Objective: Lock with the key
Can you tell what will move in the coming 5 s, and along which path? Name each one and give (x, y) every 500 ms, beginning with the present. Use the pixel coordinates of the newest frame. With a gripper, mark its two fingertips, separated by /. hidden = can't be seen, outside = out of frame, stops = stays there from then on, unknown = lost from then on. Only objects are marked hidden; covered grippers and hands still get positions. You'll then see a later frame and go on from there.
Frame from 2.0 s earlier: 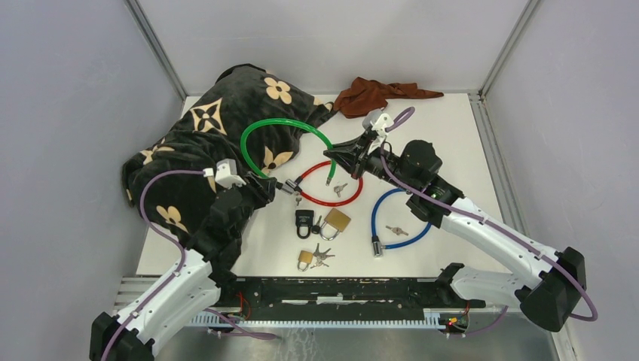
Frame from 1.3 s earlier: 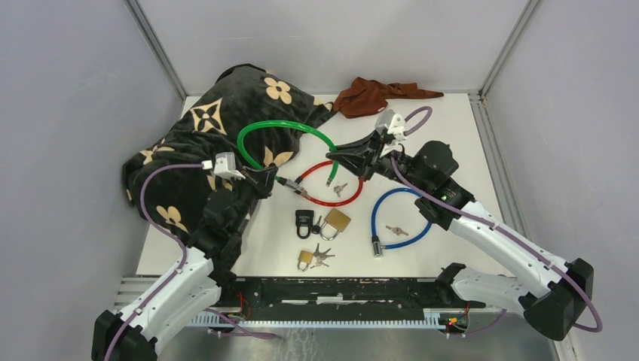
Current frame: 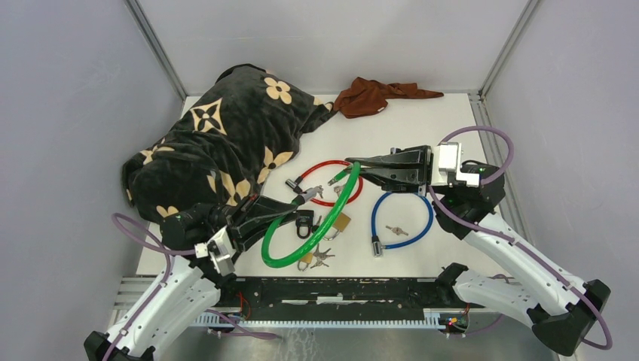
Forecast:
green cable lock: (312, 214) (284, 169) (267, 167) (265, 180) (264, 189) (265, 190) (277, 189) (288, 189) (280, 187) (266, 182) (256, 185)
small silver keys: (319, 190) (301, 195) (288, 217) (286, 222) (284, 225) (281, 221) (284, 208) (294, 198) (301, 201) (294, 197) (292, 199)
robot's left gripper: (299, 211)/(299, 212) (273, 152)/(274, 152) (256, 195)/(257, 194) (258, 217)/(261, 214) (260, 219)/(265, 213) (255, 211)/(257, 209) (278, 177)/(280, 178) (283, 201)/(283, 205) (291, 204)/(291, 208) (270, 193)/(271, 196) (270, 193)/(271, 197)
robot's right gripper: (347, 161)/(347, 160) (336, 126)/(336, 126) (301, 153)/(301, 153) (301, 180)/(301, 180) (295, 188)/(295, 188) (299, 188)/(299, 188) (319, 171)/(319, 171) (348, 171)/(348, 171) (330, 165)/(330, 165) (326, 163)/(326, 163) (311, 163)/(311, 163)

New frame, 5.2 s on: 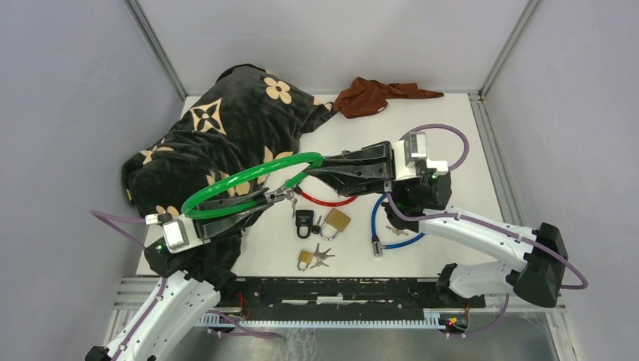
green cable lock: (253, 185) (247, 183) (241, 181) (236, 179) (235, 179) (233, 179) (233, 182) (232, 185) (227, 185) (224, 181) (218, 174)
small silver keys: (292, 199) (291, 197) (291, 195) (291, 193) (291, 192) (292, 190) (292, 190) (289, 190) (288, 189) (286, 186) (283, 183)
robot's left gripper: (270, 193)/(271, 196) (271, 192)/(272, 196) (270, 190)/(272, 193) (269, 188)/(270, 191) (269, 187)/(271, 191) (267, 186)/(268, 190) (266, 185)/(268, 188) (266, 185)/(267, 188) (264, 185)/(266, 189) (262, 181)/(264, 185) (258, 176)/(260, 179)
robot's right gripper: (306, 162)/(306, 162) (298, 162)/(298, 162) (295, 161)/(295, 161) (288, 156)/(288, 156) (284, 152)/(284, 152) (270, 157)/(270, 157) (299, 158)/(299, 158) (284, 162)/(284, 162) (281, 161)/(281, 160) (276, 158)/(276, 158) (270, 156)/(270, 156)

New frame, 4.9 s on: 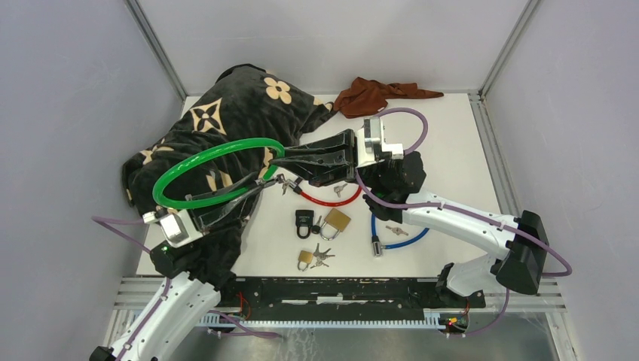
green cable lock: (219, 174) (214, 175) (212, 177) (211, 180) (212, 182) (211, 184) (211, 185) (210, 181) (213, 165) stops
robot's right gripper: (270, 156)/(270, 156) (264, 166)/(264, 157) (264, 193)/(264, 166) (280, 199)/(274, 164) (275, 191)/(270, 169) (273, 186)/(270, 174) (272, 183)/(270, 172) (272, 181)/(271, 174) (273, 180)/(272, 174) (278, 191)/(275, 155) (284, 194)/(277, 166)

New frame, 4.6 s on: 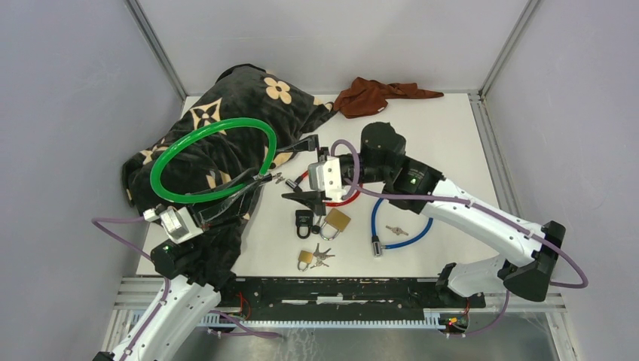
green cable lock: (214, 161) (214, 161) (217, 160) (224, 141) (223, 139) (224, 142) (231, 148) (235, 155) (243, 159) (249, 160) (251, 155)
small silver keys: (280, 178) (279, 178) (279, 179) (282, 177) (282, 177) (283, 178) (285, 181) (289, 184) stops
robot's left gripper: (256, 172)/(258, 175) (256, 172)/(258, 175) (256, 172)/(258, 175) (260, 165)/(261, 168) (260, 165)/(262, 167) (259, 165)/(261, 167) (262, 169)/(264, 172) (270, 174)/(271, 176) (273, 173)/(275, 175) stops
robot's right gripper: (283, 192)/(277, 152) (282, 195)/(276, 170) (273, 178)/(273, 178) (278, 174)/(278, 174) (280, 173)/(280, 173) (278, 180)/(281, 169) (292, 184)/(294, 152) (286, 152)/(287, 140) (290, 139)/(290, 139) (297, 148)/(298, 142) (289, 194)/(287, 161)

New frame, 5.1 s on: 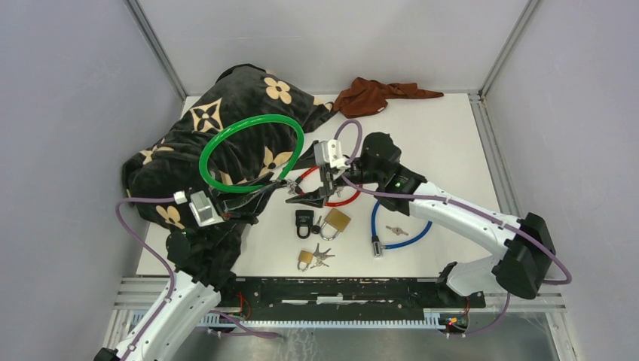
green cable lock: (252, 154) (253, 154) (259, 155) (266, 149) (305, 157) (324, 184) (353, 167) (411, 134) (410, 158) stops
small silver keys: (292, 186) (292, 186) (294, 187) (342, 176) (376, 158) (391, 156) (404, 142) (434, 133) (429, 133) (415, 142) (409, 156)
robot's left gripper: (275, 175)/(276, 177) (275, 175)/(276, 178) (278, 177)/(279, 180) (267, 168)/(269, 170) (293, 176)/(294, 177) (280, 189)/(281, 192) (323, 166)/(323, 168) (384, 139)/(384, 141) (377, 144)/(375, 169) (308, 147)/(327, 170) (247, 161)/(274, 168)
robot's right gripper: (287, 199)/(284, 170) (282, 191)/(281, 188) (291, 188)/(291, 188) (326, 193)/(326, 193) (388, 152)/(388, 152) (379, 166)/(379, 166) (411, 138)/(411, 138) (437, 134)/(437, 134) (428, 132)/(428, 132) (411, 145)/(416, 144) (414, 144)/(440, 140)

